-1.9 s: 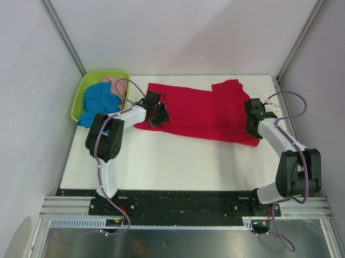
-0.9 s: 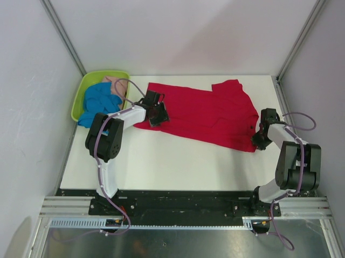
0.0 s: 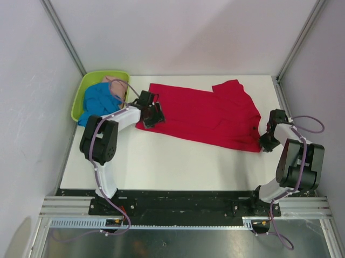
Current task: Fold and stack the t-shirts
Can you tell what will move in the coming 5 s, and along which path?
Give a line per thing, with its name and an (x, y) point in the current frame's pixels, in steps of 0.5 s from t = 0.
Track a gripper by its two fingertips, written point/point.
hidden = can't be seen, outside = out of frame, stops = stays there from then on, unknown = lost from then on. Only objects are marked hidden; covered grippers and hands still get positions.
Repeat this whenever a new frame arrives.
robot's left gripper: (155, 126)/(165, 122) (143, 117)/(151, 114) (141, 117)/(149, 114) (142, 113)/(148, 111) (144, 114)/(146, 113) (145, 109)/(145, 109) (140, 110)/(150, 107) (133, 126)/(139, 124) (135, 129)/(141, 126) (136, 130)/(140, 127) (138, 127)/(138, 127)
robot's right gripper: (262, 147)/(265, 150) (242, 131)/(247, 133) (231, 135)/(235, 137) (224, 139)/(228, 140) (222, 140)/(226, 142) (222, 142)/(227, 144) (223, 141)/(228, 143) (238, 136)/(243, 139) (252, 148)/(256, 153) (253, 148)/(260, 155) (252, 149)/(259, 157)

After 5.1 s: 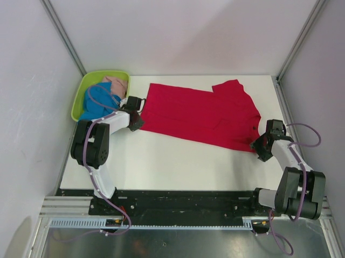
red t-shirt: (205, 114) (205, 115) (202, 118) (198, 130) (196, 135) stops
robot's left gripper: (138, 127)/(138, 127) (138, 127)/(138, 127) (135, 133)/(135, 133) (128, 148)/(128, 148) (121, 157)/(130, 150) (128, 118)/(139, 114) (136, 107)/(143, 106) (134, 105)/(140, 103) stops
robot's right gripper: (252, 149)/(259, 157) (255, 151)/(255, 152) (256, 153)/(256, 153) (254, 167)/(254, 167) (247, 166)/(255, 178) (240, 135)/(252, 147) (231, 113)/(242, 120) (229, 112)/(240, 119) (228, 113)/(239, 120) stops

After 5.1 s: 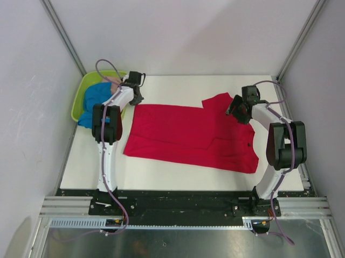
red t-shirt: (196, 135) (196, 135) (196, 135) (196, 135) (196, 135) (196, 135) (195, 137) (194, 143) stops
robot's left gripper: (136, 104)/(136, 104) (136, 103)/(136, 103) (137, 103)/(137, 103) (137, 103)/(137, 103) (137, 103)/(137, 103) (138, 102)/(138, 102) (136, 106)/(136, 106) (133, 110)/(133, 110) (132, 116)/(132, 116) (131, 120)/(131, 120) (128, 126)/(135, 123)
robot's right gripper: (227, 115)/(238, 121) (229, 103)/(239, 108) (231, 97)/(238, 100) (232, 101)/(234, 102) (235, 101)/(235, 101) (239, 102)/(239, 102) (240, 111)/(240, 111) (241, 125)/(241, 125) (241, 129)/(241, 129) (242, 137)/(242, 137) (241, 140)/(241, 140)

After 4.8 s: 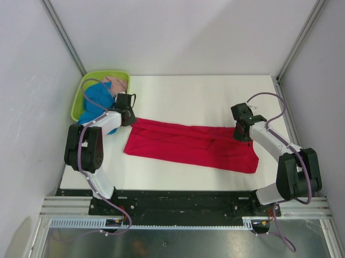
red t-shirt: (194, 145) (194, 145) (194, 145) (194, 145) (194, 145) (193, 143) (193, 137) (194, 136) (194, 138) (194, 141) (194, 143)
robot's left gripper: (131, 122)/(132, 122) (128, 124)/(134, 121) (127, 129)/(132, 127) (129, 131)/(132, 130) (131, 126)/(131, 126) (133, 110)/(133, 110) (135, 99)/(135, 99) (135, 101)/(135, 101) (134, 105)/(134, 105) (132, 109)/(132, 109) (130, 118)/(130, 118)
robot's right gripper: (241, 140)/(241, 140) (240, 139)/(240, 139) (240, 139)/(240, 139) (240, 139)/(240, 139) (240, 139)/(240, 139) (244, 126)/(244, 126) (244, 112)/(244, 112) (245, 108)/(245, 108) (244, 107)/(244, 107) (243, 121)/(243, 121) (241, 133)/(241, 133)

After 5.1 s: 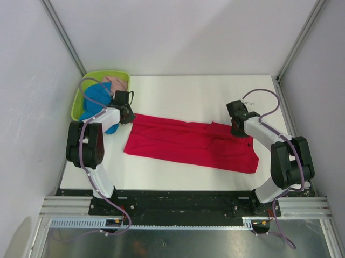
robot's left gripper: (130, 121)/(130, 121) (130, 121)/(130, 121) (130, 126)/(130, 126) (130, 129)/(130, 129) (131, 129)/(131, 129) (127, 128)/(133, 125) (132, 121)/(138, 119) (138, 124)/(143, 121) stops
robot's right gripper: (240, 135)/(240, 135) (241, 135)/(241, 135) (242, 136)/(242, 136) (241, 140)/(241, 140) (240, 140)/(240, 140) (236, 136)/(241, 137) (223, 127)/(228, 128) (213, 126)/(218, 127) (213, 126)/(217, 127) (215, 128)/(217, 128) (217, 129)/(217, 129)

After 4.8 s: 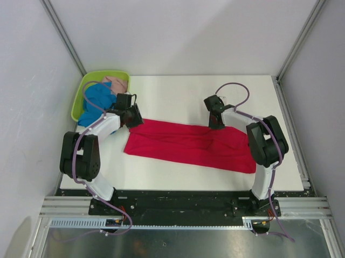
robot's left gripper: (138, 125)/(144, 123) (139, 126)/(144, 123) (143, 128)/(148, 126) (153, 129)/(159, 127) (184, 134)/(190, 134) (204, 142)/(209, 143) (206, 144)/(210, 145) (209, 145)/(209, 145) (209, 142)/(209, 142) (205, 140)/(205, 140) (203, 143)/(203, 143)
robot's right gripper: (216, 128)/(216, 128) (213, 131)/(213, 131) (210, 141)/(210, 141) (210, 137)/(217, 138) (232, 127)/(238, 129) (230, 129)/(236, 132) (230, 130)/(235, 132) (232, 131)/(233, 131) (236, 129)/(236, 129) (235, 140)/(235, 140) (234, 150)/(234, 150)

